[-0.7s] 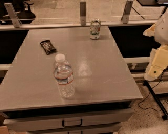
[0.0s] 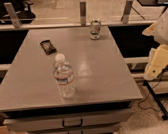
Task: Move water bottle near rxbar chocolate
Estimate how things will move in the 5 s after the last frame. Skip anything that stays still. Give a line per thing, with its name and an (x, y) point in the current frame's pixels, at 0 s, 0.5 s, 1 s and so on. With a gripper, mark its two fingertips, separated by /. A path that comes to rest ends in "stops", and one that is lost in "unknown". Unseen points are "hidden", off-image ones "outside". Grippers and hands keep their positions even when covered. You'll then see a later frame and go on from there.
clear plastic water bottle: (64, 77) (64, 77) (64, 77) (64, 77) (64, 77) (64, 77) (68, 71) (73, 62) (78, 52) (79, 51) (80, 45)
robot gripper: (143, 33)/(147, 78) (120, 40)/(127, 82) (98, 48)/(106, 87) (80, 55)/(90, 93) (72, 58)/(83, 96) (66, 66)/(69, 91) (67, 63)/(68, 82) (73, 55)/(72, 72) (78, 47)/(77, 62) (79, 45)/(77, 60) (80, 40)/(78, 54)

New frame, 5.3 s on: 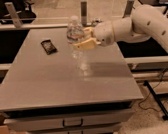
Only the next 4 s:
clear plastic water bottle: (76, 38) (71, 33) (66, 31) (61, 32) (59, 33) (58, 33) stops
robot gripper: (76, 34)/(74, 46) (71, 30)/(69, 40) (66, 28)/(63, 36) (61, 29)/(58, 37) (59, 30)/(57, 37) (59, 31)/(56, 39) (60, 32)/(56, 42) (72, 24)/(64, 44) (90, 15)/(79, 42)

